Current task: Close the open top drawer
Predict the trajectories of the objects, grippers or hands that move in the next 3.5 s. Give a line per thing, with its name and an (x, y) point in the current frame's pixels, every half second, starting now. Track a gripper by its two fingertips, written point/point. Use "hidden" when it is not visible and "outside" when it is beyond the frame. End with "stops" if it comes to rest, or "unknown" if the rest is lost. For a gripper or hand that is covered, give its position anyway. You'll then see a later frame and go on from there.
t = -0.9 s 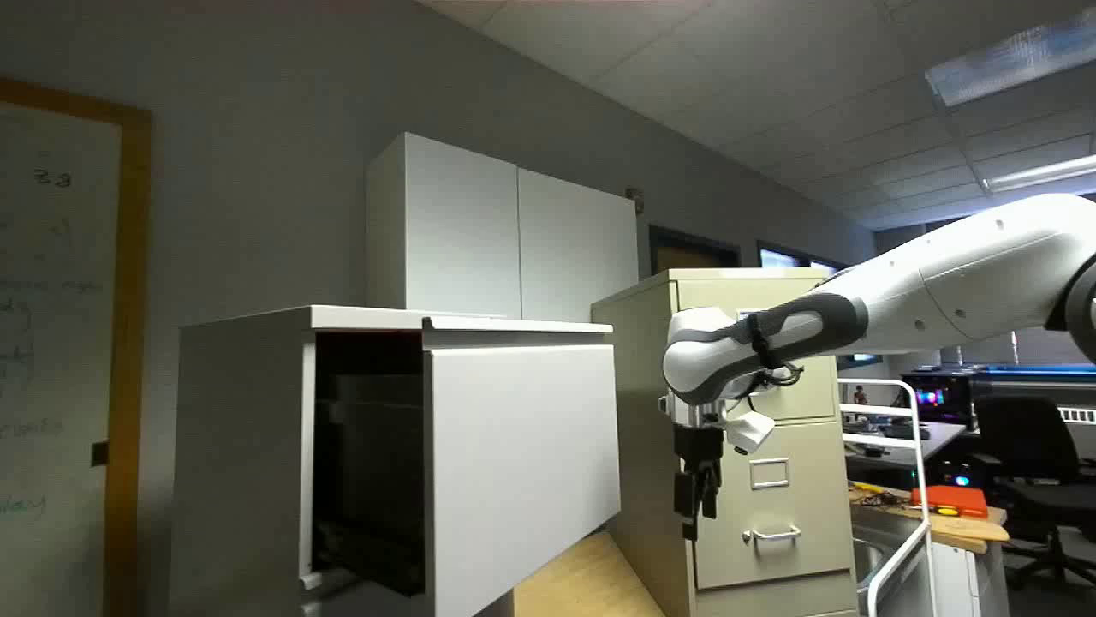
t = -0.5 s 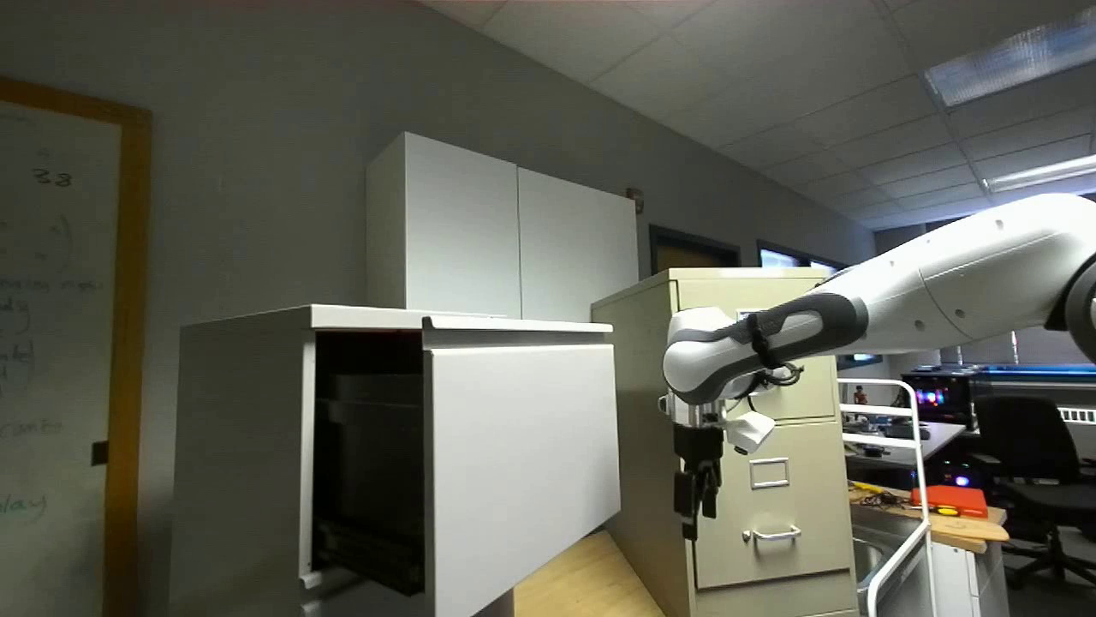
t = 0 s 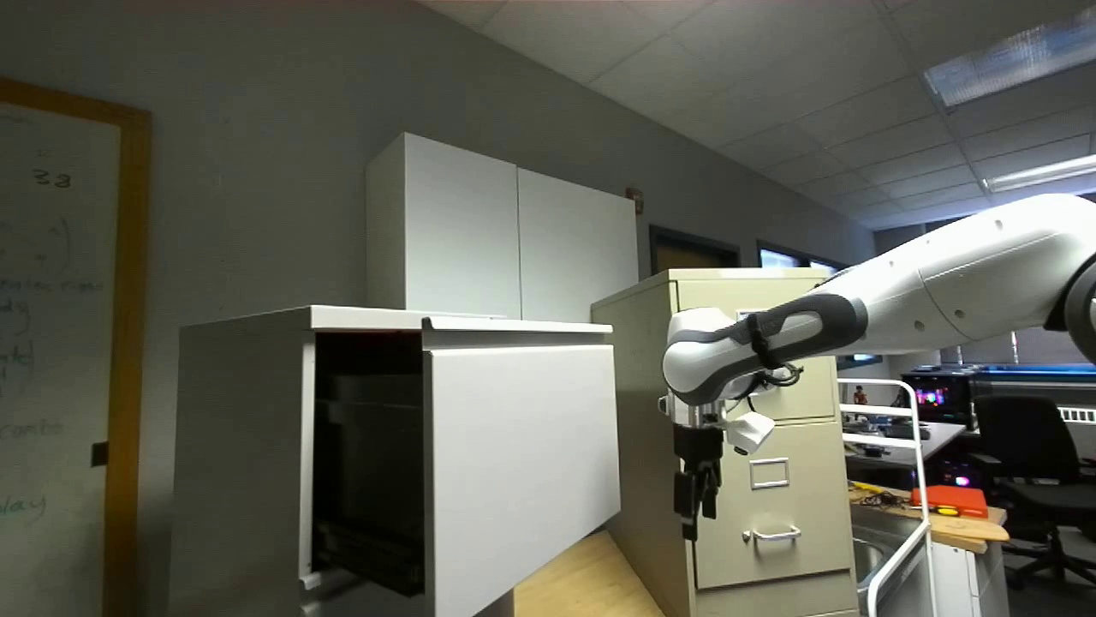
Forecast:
white cabinet drawer: (473, 452) (473, 452) (473, 452) (473, 452) (472, 452) (463, 452) (438, 451) (421, 451)
gripper: (710, 516)/(691, 537) (710, 517)/(691, 537) (700, 506)/(682, 527) (681, 463)/(668, 480) (644, 437)/(642, 440) (601, 419)/(600, 421) (570, 412)/(570, 414) (511, 405)/(510, 406)

